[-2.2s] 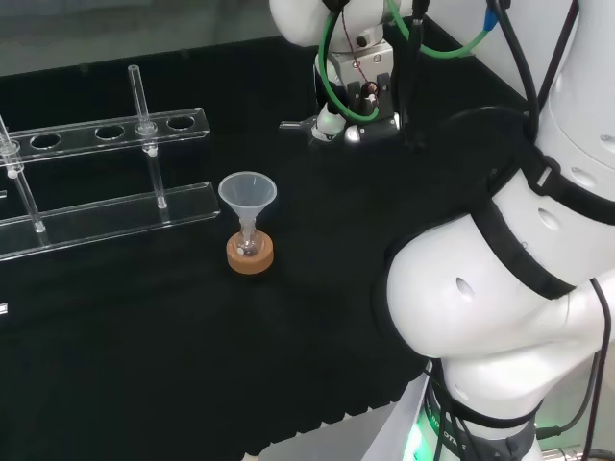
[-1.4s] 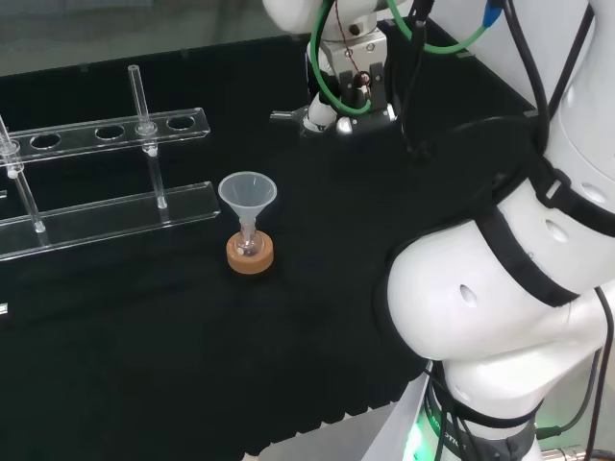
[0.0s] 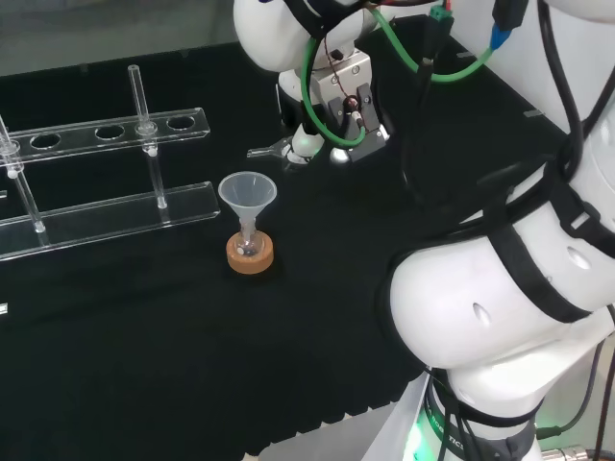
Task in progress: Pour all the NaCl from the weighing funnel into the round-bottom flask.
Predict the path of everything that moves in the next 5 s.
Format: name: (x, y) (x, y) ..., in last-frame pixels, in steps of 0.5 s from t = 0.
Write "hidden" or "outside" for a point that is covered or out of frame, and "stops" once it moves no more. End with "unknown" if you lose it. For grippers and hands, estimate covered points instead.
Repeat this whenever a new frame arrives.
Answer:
glass weighing funnel: (280, 151) (279, 161) (279, 159) (277, 158) (276, 157) (275, 157) (277, 157) (275, 158) (270, 159) (266, 157) (266, 156)
robot's hand: (304, 156) (303, 167) (302, 164) (302, 153) (301, 153) (297, 156) (302, 153) (298, 148) stops

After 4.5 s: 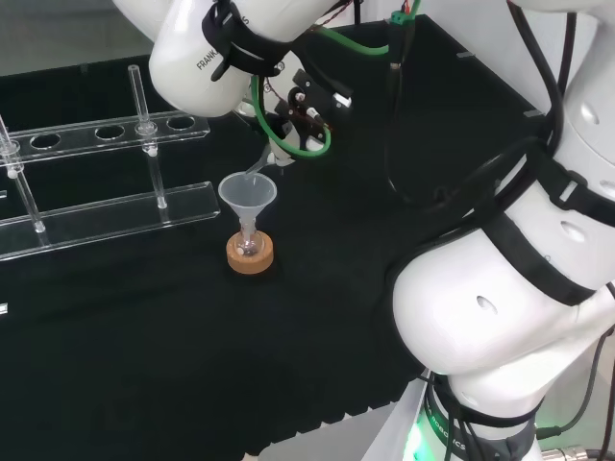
robot's hand: (291, 149) (293, 148) (291, 138) (286, 146) (289, 148) (291, 148) (289, 147) (289, 146) (286, 141) (282, 137) (279, 138)

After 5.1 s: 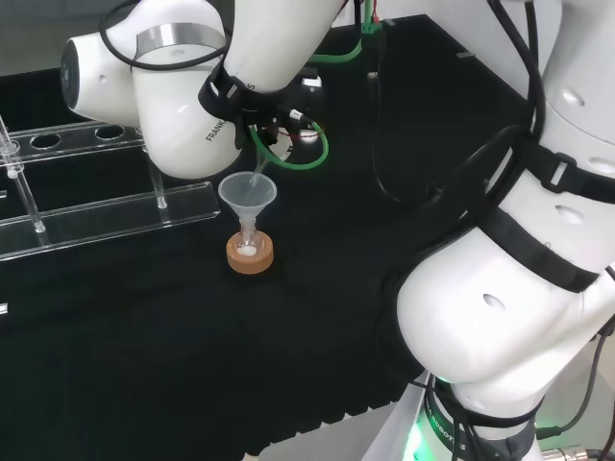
robot's hand: (279, 138) (278, 136) (273, 134) (274, 131) (275, 130) (273, 131) (270, 126) (267, 111) (258, 125) (277, 130) (287, 123)

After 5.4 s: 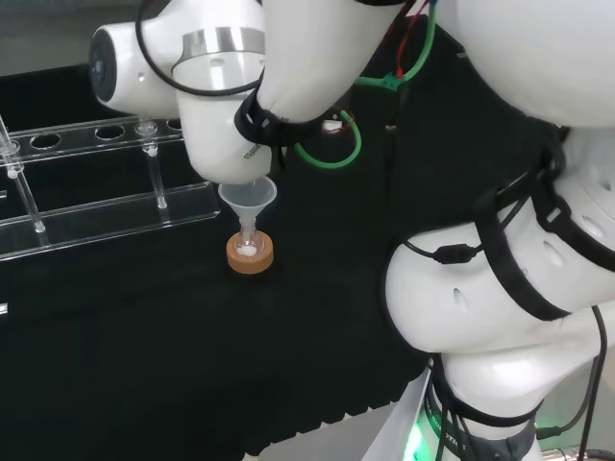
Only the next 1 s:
robot's hand: (286, 118) (286, 109) (302, 103)

